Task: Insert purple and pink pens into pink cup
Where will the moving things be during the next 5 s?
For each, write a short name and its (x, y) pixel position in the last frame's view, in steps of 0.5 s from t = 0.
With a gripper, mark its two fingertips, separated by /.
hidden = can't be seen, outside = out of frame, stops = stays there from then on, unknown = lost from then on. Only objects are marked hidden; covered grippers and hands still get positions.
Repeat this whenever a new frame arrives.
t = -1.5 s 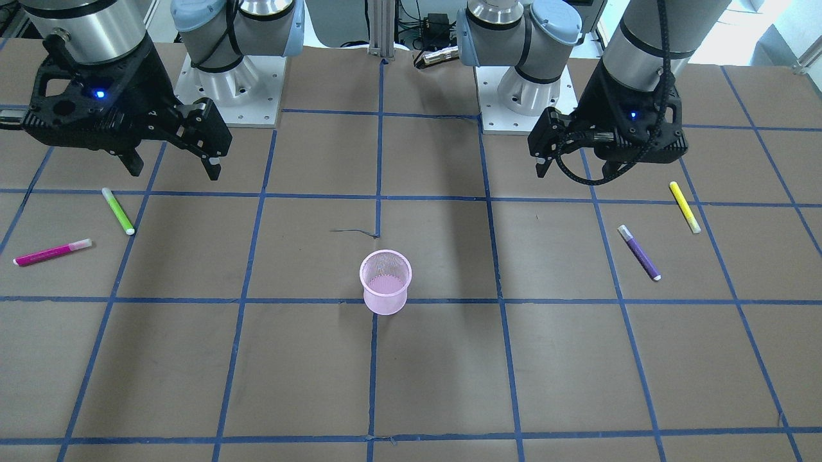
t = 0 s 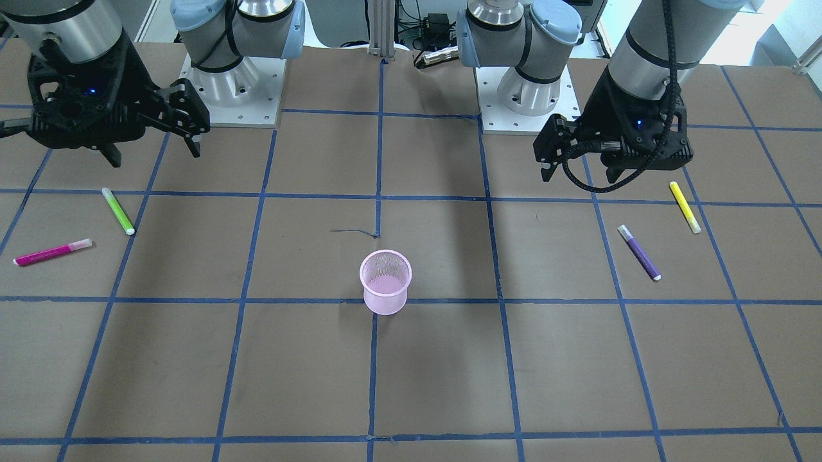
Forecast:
robot's left gripper: (604, 180)/(545, 179) (610, 186)/(552, 185) (665, 210)/(614, 218) (695, 217)/(653, 229) (707, 235)/(669, 249) (701, 252)/(665, 266) (683, 256)/(649, 269) (672, 263)/(639, 276) (665, 265)/(635, 276) (661, 268)/(636, 278) (653, 273)/(645, 276)
robot's right gripper: (197, 152)/(124, 160) (112, 157)/(44, 179) (51, 159)/(4, 200) (37, 192)/(6, 234) (37, 220)/(21, 260) (49, 235)/(39, 271) (57, 235)/(49, 271) (46, 243)/(42, 278) (47, 243)/(46, 276) (47, 243)/(46, 269) (48, 247)/(47, 264)

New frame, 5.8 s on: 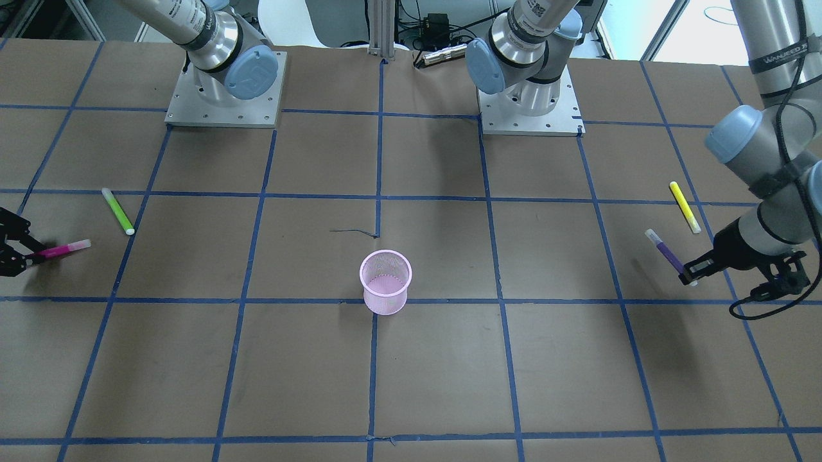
pink pen: (53, 253) (81, 252) (115, 252) (221, 257) (308, 256) (368, 250) (360, 249) (368, 262) (377, 275) (381, 282) (381, 282)
purple pen: (670, 257) (680, 254) (688, 252) (684, 252) (682, 251) (681, 250) (680, 251) (678, 253) (677, 254) (655, 255) (609, 257)
robot's left gripper: (706, 277)/(699, 280) (716, 275)/(708, 277) (706, 274)/(698, 277) (703, 274)/(694, 277) (701, 274)/(693, 276) (699, 274)/(691, 276) (699, 274)/(691, 277) (698, 275)/(690, 277) (698, 275)/(690, 278) (690, 279)/(682, 282) (631, 279)/(622, 283)
robot's right gripper: (42, 247)/(41, 257) (52, 246)/(49, 257) (126, 250)/(124, 263) (207, 255)/(204, 269) (318, 248)/(315, 261) (367, 238)/(364, 249) (352, 243)/(351, 253) (359, 258)/(360, 268) (365, 267)/(366, 278) (364, 252)/(367, 286) (318, 231)/(306, 269)

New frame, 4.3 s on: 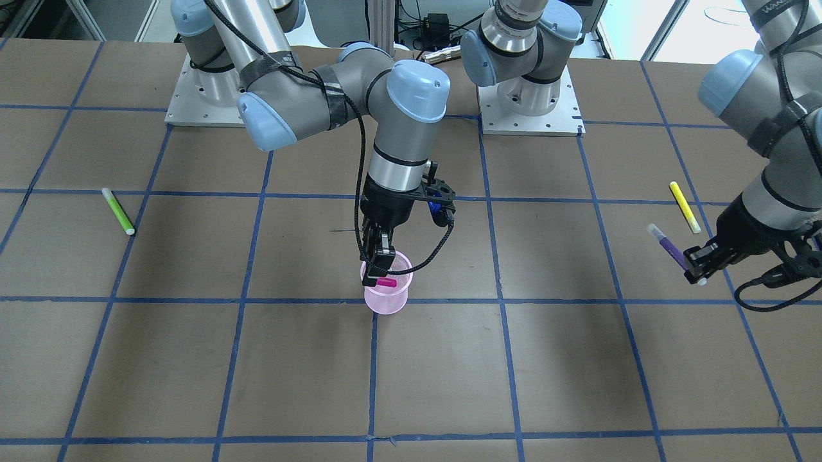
purple pen: (677, 254) (631, 256) (586, 258) (527, 267) (464, 278) (419, 285) (409, 283) (398, 280) (394, 279) stops
robot's left gripper: (696, 277)/(688, 280) (666, 281)/(657, 284) (595, 281)/(586, 284) (519, 285)/(510, 289) (469, 292)/(460, 296) (439, 309)/(429, 313) (423, 302)/(414, 306) (418, 296)/(409, 300) (412, 291)/(400, 296) (424, 278)/(378, 295) (468, 290)/(415, 305)
robot's right gripper: (366, 262)/(368, 283) (349, 244)/(347, 281) (281, 210)/(257, 250) (256, 168)/(210, 205) (258, 144)/(196, 170) (257, 132)/(187, 144) (252, 141)/(180, 139) stops

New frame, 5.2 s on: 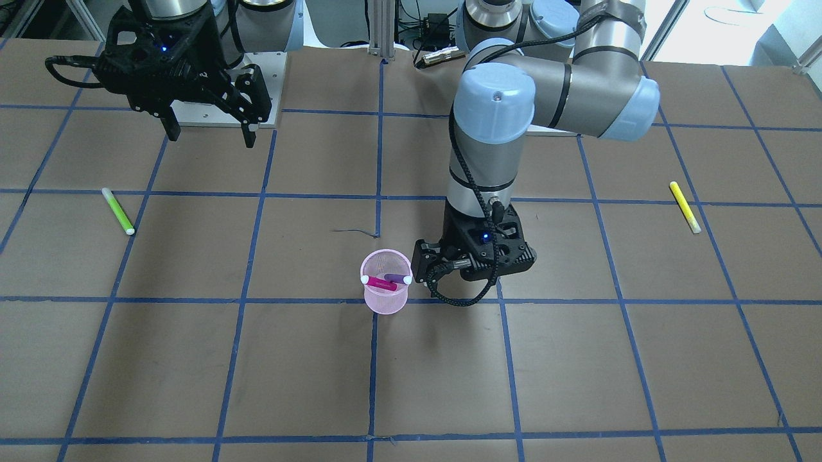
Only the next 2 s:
robot's left gripper: (486, 284)/(432, 295) (533, 256)/(478, 257) (596, 213)/(538, 213) (600, 171)/(540, 169) (596, 165)/(537, 162)
robot's right gripper: (249, 143)/(180, 137) (235, 147)/(166, 139) stops

